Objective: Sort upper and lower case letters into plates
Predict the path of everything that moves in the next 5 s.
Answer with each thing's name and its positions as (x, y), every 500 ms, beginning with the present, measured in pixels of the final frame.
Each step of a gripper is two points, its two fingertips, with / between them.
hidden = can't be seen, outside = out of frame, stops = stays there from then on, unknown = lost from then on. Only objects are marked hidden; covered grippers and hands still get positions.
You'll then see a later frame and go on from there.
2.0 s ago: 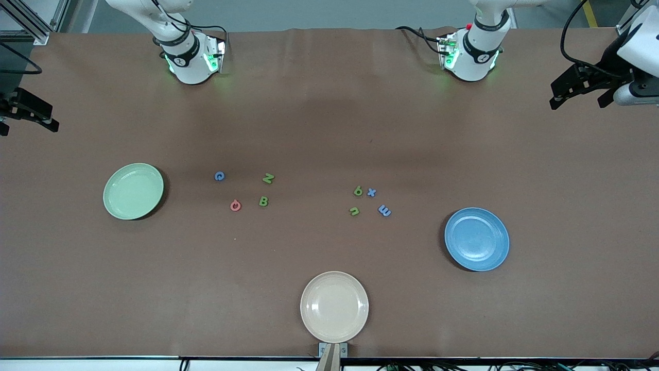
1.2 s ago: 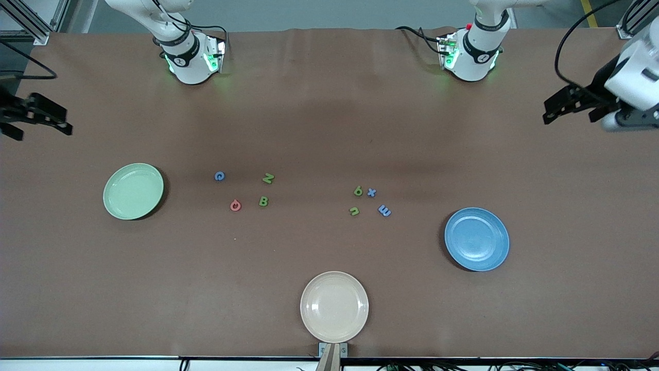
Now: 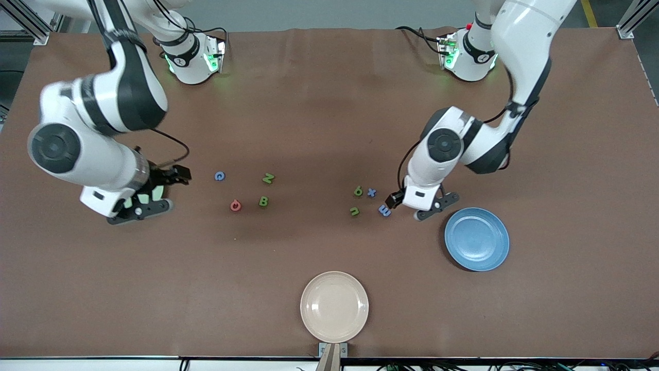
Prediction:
blue letter m: (384, 210) hidden hidden hidden hidden hidden hidden hidden hidden (485, 235) (485, 235)
robot's left gripper: (395, 206)/(419, 193) (378, 218)/(395, 206) (380, 217)/(389, 210) (382, 217)/(388, 212) (404, 230)/(410, 225) (458, 237)/(465, 233) (477, 236)/(483, 231) (477, 235)/(491, 226) (452, 231)/(473, 213) (401, 212)/(419, 193) (382, 206)/(394, 185)
robot's right gripper: (150, 189)/(185, 180) (188, 203)/(218, 198) (210, 207)/(238, 203) (221, 209)/(243, 206) (225, 209)/(245, 206) (228, 208)/(243, 206) (230, 208)/(240, 207) (212, 200)/(222, 198) (151, 178)/(162, 176) (126, 184)/(137, 182) (137, 188)/(148, 186)

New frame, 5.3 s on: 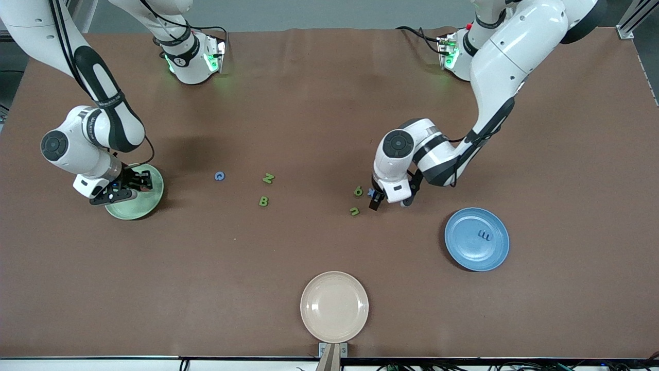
blue letter x: (372, 192) hidden hidden hidden hidden hidden hidden hidden (466, 231) stops
robot's left gripper: (375, 205)/(386, 183) (364, 202)/(374, 181) (367, 201)/(373, 188) (379, 204)/(382, 197) (426, 229)/(431, 222) (469, 234)/(474, 227) (454, 238)/(468, 217) (384, 214)/(399, 192) (358, 200)/(374, 182) (352, 195)/(363, 184) (353, 197)/(364, 186)
robot's right gripper: (140, 188)/(150, 186) (138, 188)/(151, 186) (133, 183)/(158, 178) (166, 175)/(193, 174) (192, 177)/(217, 181) (204, 177)/(228, 180) (208, 176)/(226, 179) (212, 176)/(224, 178) (214, 177)/(223, 178) (200, 173)/(209, 174) (142, 173)/(151, 172)

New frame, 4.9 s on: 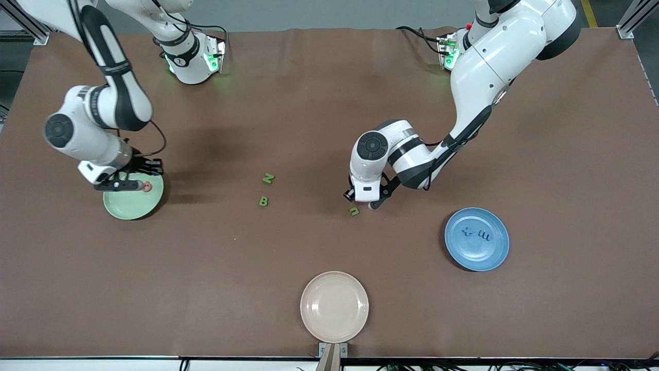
robot's left gripper: (353, 197)/(364, 185) (354, 195)/(361, 188) (355, 200)/(361, 193) (394, 218)/(402, 211) (439, 231)/(448, 226) (462, 233)/(471, 228) (452, 236)/(473, 222) (394, 226)/(414, 207) (354, 214)/(373, 199) (346, 218)/(362, 207) (348, 217)/(358, 210)
robot's right gripper: (149, 173)/(159, 172) (125, 178)/(135, 177) (132, 180)/(141, 179) (127, 180)/(145, 177) (138, 170)/(165, 167) (196, 161)/(223, 166) (240, 162)/(264, 170) (254, 170)/(277, 178) (258, 174)/(276, 180) (263, 176)/(274, 180) (264, 176)/(273, 179)

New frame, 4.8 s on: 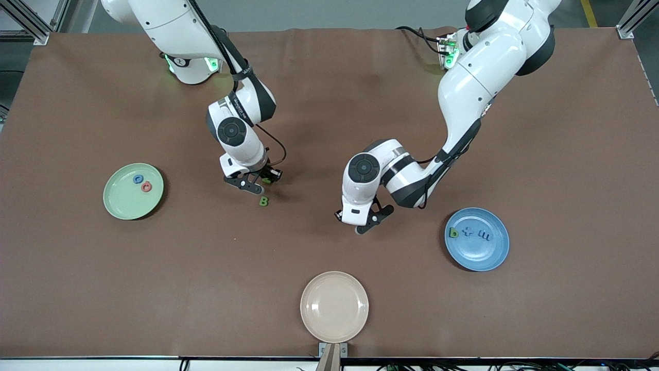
green letter N: (268, 178) (268, 178) (230, 176) (168, 179) (118, 180) (120, 187) (124, 192) stops
robot's left gripper: (346, 219)/(360, 209) (349, 216)/(357, 211) (363, 228)/(370, 223) (420, 236)/(427, 231) (472, 236)/(480, 233) (474, 241)/(489, 236) (471, 246)/(499, 237) (520, 242)/(555, 234) (557, 218)/(603, 213) (550, 174)/(599, 173) (561, 128)/(610, 128)
robot's right gripper: (264, 176)/(273, 179) (263, 176)/(272, 179) (222, 175)/(232, 177) (163, 179)/(174, 179) (112, 181)/(122, 180) (117, 190)/(127, 189) (118, 193)/(128, 192) (118, 194)/(132, 192) (125, 187)/(152, 185) (195, 176)/(223, 175) (240, 184)/(267, 185)

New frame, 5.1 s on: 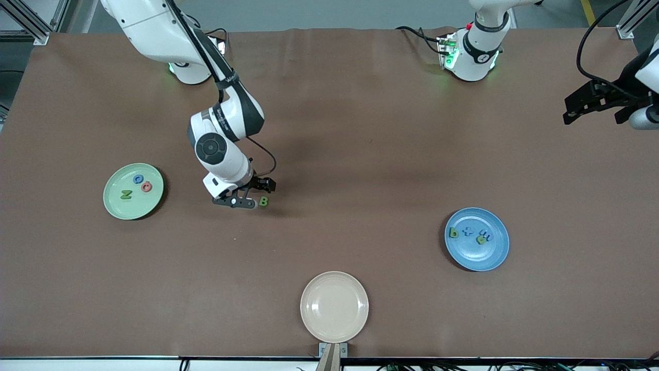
green capital B: (264, 201) (264, 201) (264, 201) (263, 201) (253, 200) (184, 189) (119, 186) (133, 198) (137, 200) stops
robot's right gripper: (243, 187)/(269, 190) (249, 197)/(272, 201) (256, 199)/(270, 202) (259, 200)/(267, 202) (254, 198)/(261, 200) (175, 187)/(183, 187) (114, 187)/(122, 186) (131, 200)/(138, 198) (129, 200)/(142, 197) (102, 176)/(128, 174) (71, 132)/(104, 132)

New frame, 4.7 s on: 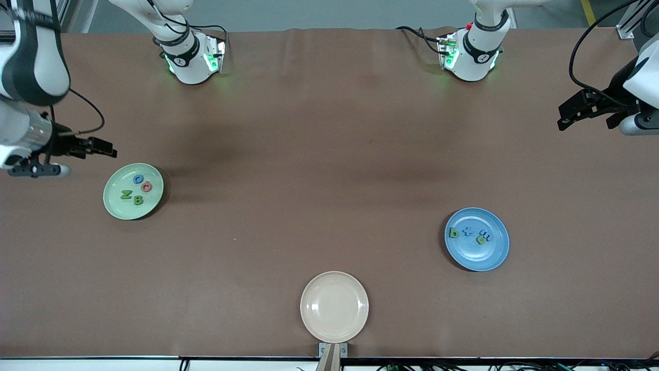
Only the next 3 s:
robot's right gripper: (87, 157)/(116, 156) (64, 121)/(100, 122) (20, 113)/(64, 115) (2, 129)/(48, 131) (5, 131)/(51, 133) stops

